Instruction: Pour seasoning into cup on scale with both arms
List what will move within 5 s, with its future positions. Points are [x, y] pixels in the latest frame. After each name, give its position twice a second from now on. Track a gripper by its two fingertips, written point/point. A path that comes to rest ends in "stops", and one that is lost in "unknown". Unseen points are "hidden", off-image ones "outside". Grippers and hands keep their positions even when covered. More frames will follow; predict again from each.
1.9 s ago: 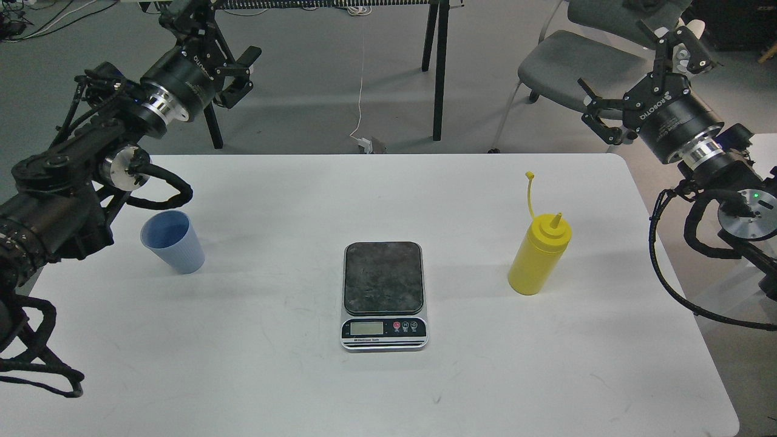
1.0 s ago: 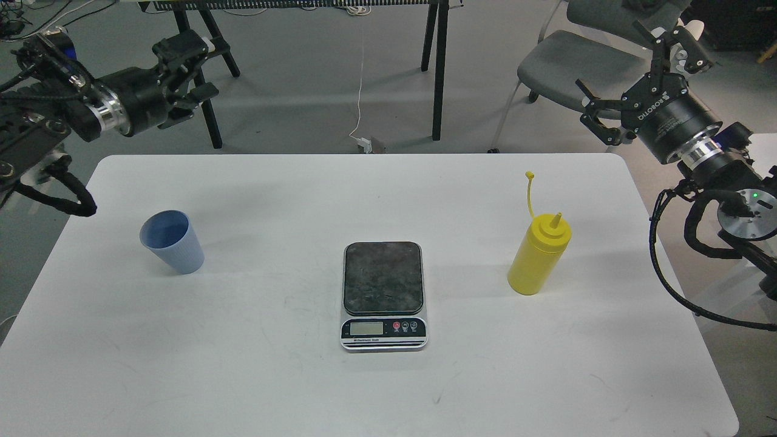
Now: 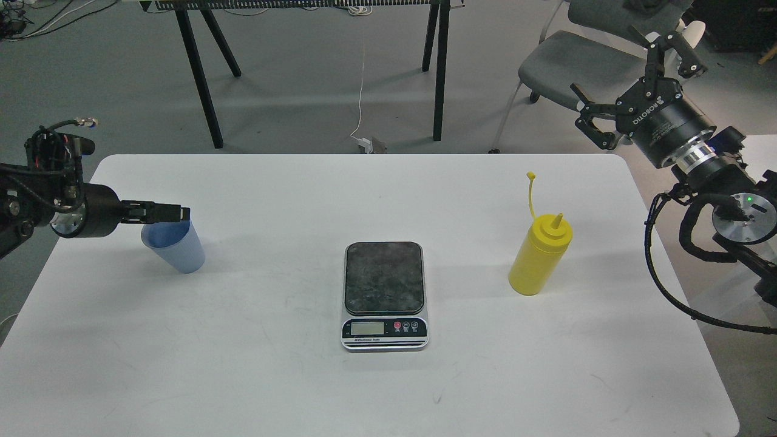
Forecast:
blue cup: [174, 242] [174, 242] [173, 242] [169, 242] [213, 207] [360, 242] [375, 259] [380, 254] [390, 254] [400, 252] [403, 250]
robot's left gripper: [190, 217]/[150, 215] [167, 216]/[125, 214] [171, 238]/[143, 236] [156, 242]/[154, 242] [205, 199]/[203, 198] [355, 226]/[353, 224] [372, 247]/[369, 244] [374, 238]/[371, 235] [385, 239]/[381, 236] [406, 234]/[375, 214] outside/[336, 21]
robot's right gripper: [633, 27]/[579, 80] [633, 26]/[579, 79] [631, 28]/[578, 80] [631, 31]/[578, 83] [633, 30]/[580, 82] [651, 11]/[592, 63] [654, 9]/[594, 61] [648, 18]/[589, 69] [645, 23]/[587, 74] [645, 26]/[587, 76] [760, 86]/[694, 128]

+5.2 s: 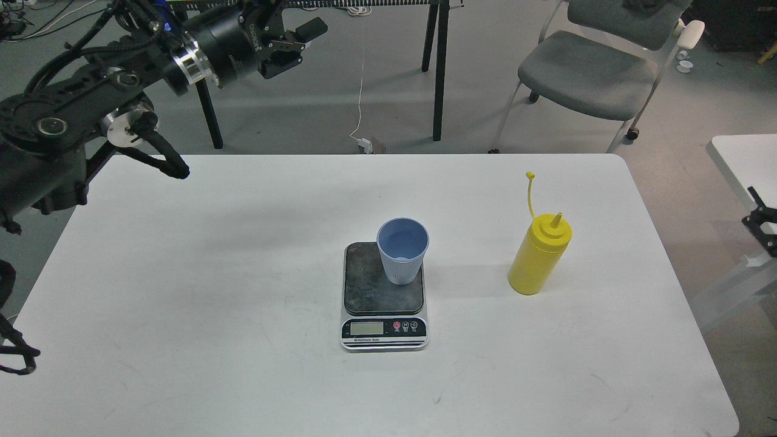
yellow squeeze bottle: [539, 254] [539, 254] [539, 254] [539, 252] [530, 245] [526, 211] [557, 101] [478, 90] [421, 113] [442, 106] [536, 89]
robot's left gripper: outside/[323, 26] [277, 2]/[291, 56] [270, 11]/[284, 64] [261, 9]/[274, 62] [261, 10]/[275, 62] [261, 9]/[274, 62] [264, 11]/[277, 64] [268, 10]/[282, 63] [266, 18]/[279, 70] stops
robot's right gripper: outside/[757, 199] [653, 292]/[600, 311] [586, 257]/[536, 275] [571, 242]/[522, 257] [548, 212]/[519, 227] [521, 179]/[500, 197] [529, 93]/[531, 109] [440, 126]/[455, 120] [391, 161]/[405, 147] [399, 129]/[414, 123] [561, 48]/[529, 74]

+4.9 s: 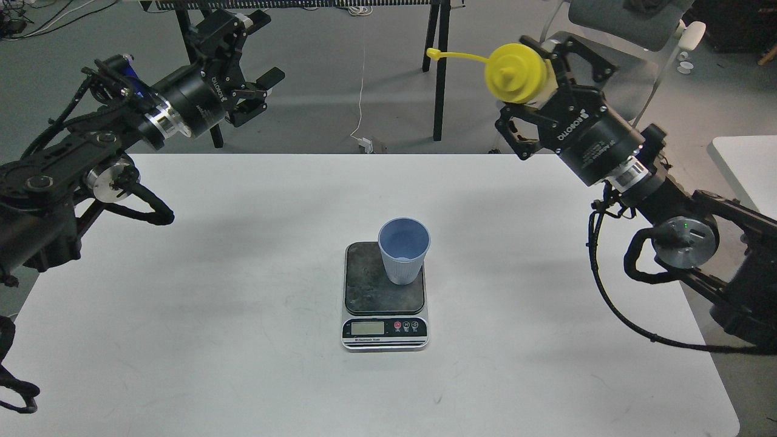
yellow squeeze bottle: [523, 76] [603, 151] [644, 225] [610, 216] [582, 228] [576, 236] [573, 245] [580, 251] stops
robot's left gripper: [268, 19]/[281, 71] [272, 30]/[284, 81] [270, 38]/[281, 87] [276, 41]/[285, 90] [271, 40]/[281, 89] [275, 42]/[284, 90] [274, 43]/[283, 91] [277, 44]/[286, 92] [281, 45]/[289, 93] [278, 41]/[287, 90] [265, 12]/[282, 65]
robot's right gripper: [521, 38]/[495, 69] [625, 115]/[589, 126] [667, 197]/[634, 198] [632, 190]/[601, 191] [602, 201]/[572, 203] [594, 210]/[559, 214] [603, 220]/[549, 226] [606, 240]/[552, 248] [650, 287]/[594, 298] outside outside/[605, 45]

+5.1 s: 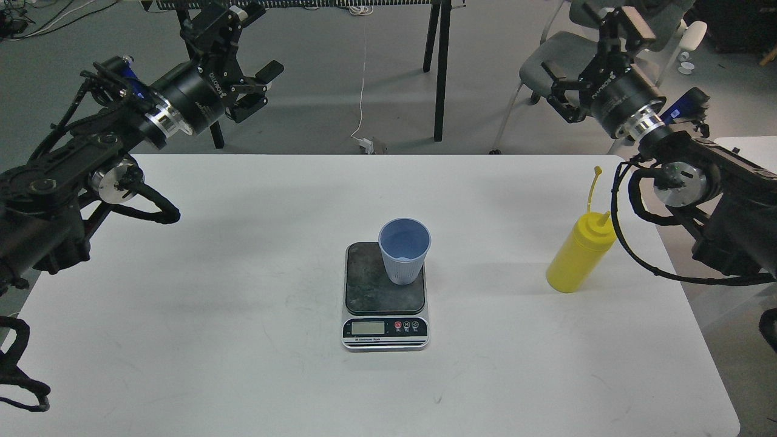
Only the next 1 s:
robot's right gripper: [585, 5]/[547, 58] [525, 28]/[488, 80] [528, 26]/[491, 78]

